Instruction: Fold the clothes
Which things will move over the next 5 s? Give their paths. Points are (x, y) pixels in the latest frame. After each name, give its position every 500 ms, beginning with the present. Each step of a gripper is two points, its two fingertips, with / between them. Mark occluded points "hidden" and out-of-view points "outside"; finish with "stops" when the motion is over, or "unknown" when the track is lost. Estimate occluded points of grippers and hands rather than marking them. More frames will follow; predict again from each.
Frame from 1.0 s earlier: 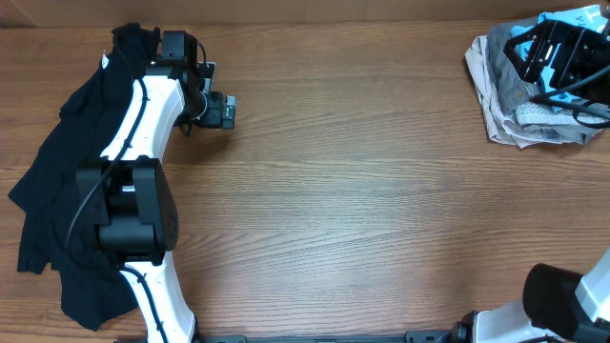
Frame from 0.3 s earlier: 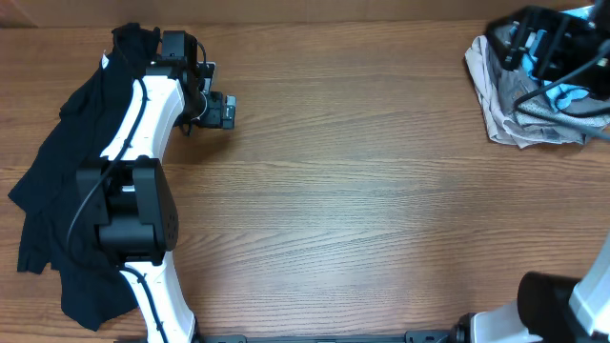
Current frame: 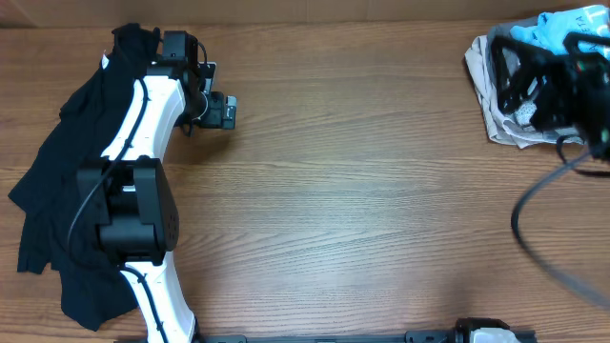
robot's left gripper: (191, 120)/(232, 120) (193, 120)/(234, 120) (192, 120)/(234, 121) (193, 120)/(234, 120) (192, 120)/(234, 121) (196, 103)/(239, 106) (199, 60)/(257, 75) (164, 91)/(224, 105) (181, 175)/(233, 187) (166, 191)/(218, 194) (164, 201)/(215, 202)
robot's right gripper: (495, 38)/(566, 34) (447, 157)/(503, 146) (425, 198)/(473, 185) (423, 200)/(469, 189) stops

